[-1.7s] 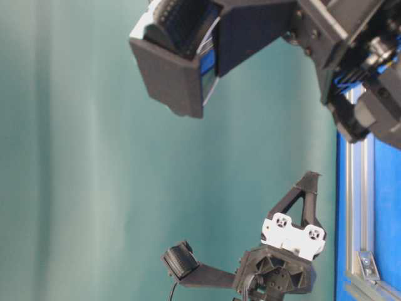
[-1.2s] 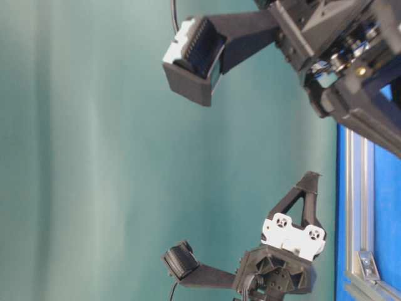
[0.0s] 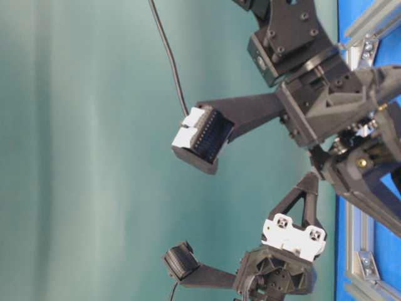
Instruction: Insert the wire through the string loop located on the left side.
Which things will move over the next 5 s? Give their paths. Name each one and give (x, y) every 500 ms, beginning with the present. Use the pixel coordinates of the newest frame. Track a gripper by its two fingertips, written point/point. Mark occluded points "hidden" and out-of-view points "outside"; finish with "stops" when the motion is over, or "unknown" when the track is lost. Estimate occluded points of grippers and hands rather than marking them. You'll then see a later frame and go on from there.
left gripper: (316, 173)/(313, 172) (316, 173)/(313, 172) (316, 173)/(313, 172) (316, 173)/(313, 172) (316, 173)/(313, 172) (318, 174)/(314, 173) (319, 176)/(315, 174) (319, 176)/(315, 174) (318, 206)/(314, 205) outside outside

